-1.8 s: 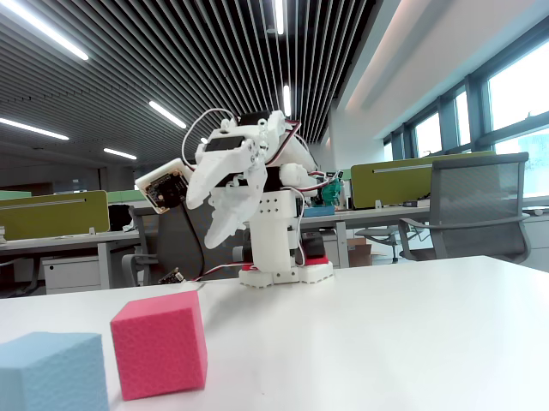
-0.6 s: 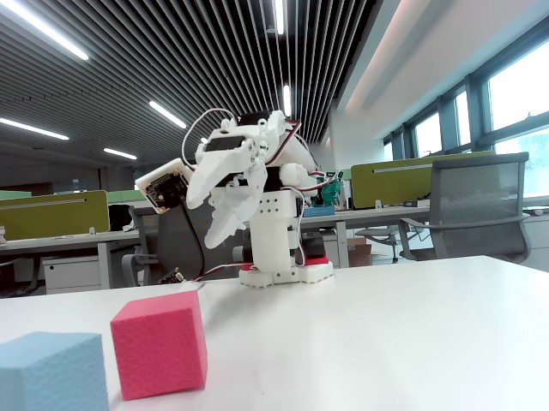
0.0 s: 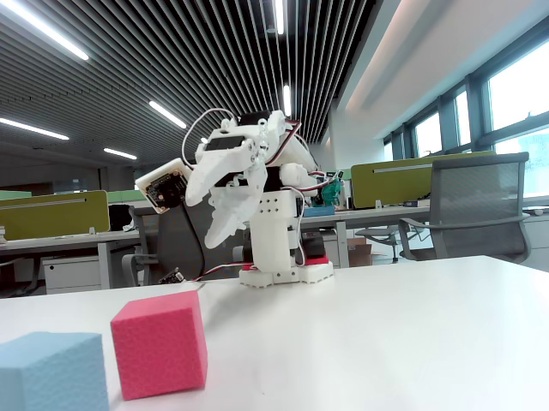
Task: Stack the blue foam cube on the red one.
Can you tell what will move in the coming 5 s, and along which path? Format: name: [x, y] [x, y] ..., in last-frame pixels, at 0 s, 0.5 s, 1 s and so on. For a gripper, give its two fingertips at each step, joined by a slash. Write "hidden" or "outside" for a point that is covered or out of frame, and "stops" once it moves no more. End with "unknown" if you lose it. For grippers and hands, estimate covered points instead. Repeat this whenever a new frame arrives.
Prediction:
blue foam cube: [41, 382] [41, 382] [41, 382] [41, 382] [41, 382] [40, 382] [30, 318] [38, 205] [127, 160] [150, 234] [152, 268]
white robot gripper: [190, 204]/[209, 246] [125, 148]/[165, 202] [26, 98]/[93, 180] [0, 144]/[51, 237] [0, 234]/[64, 302] [0, 318]/[83, 357] [0, 271]/[75, 308] [16, 160]/[82, 206] [88, 134]/[163, 162] [114, 217]/[176, 229] [119, 242]/[177, 250]

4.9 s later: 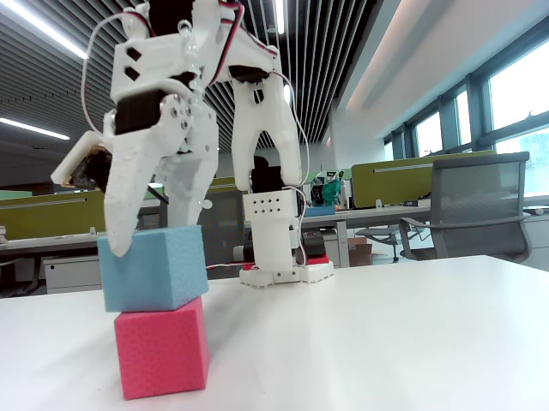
blue foam cube: [154, 268] [146, 269] [139, 270] [135, 271] stops
white robot gripper: [118, 253]/[177, 258] [123, 194]/[180, 218] [127, 135]/[184, 178] [151, 100]/[195, 147] [191, 135]/[213, 167] [205, 204]/[223, 228] [206, 228]/[226, 249] [201, 221]/[226, 248] stops

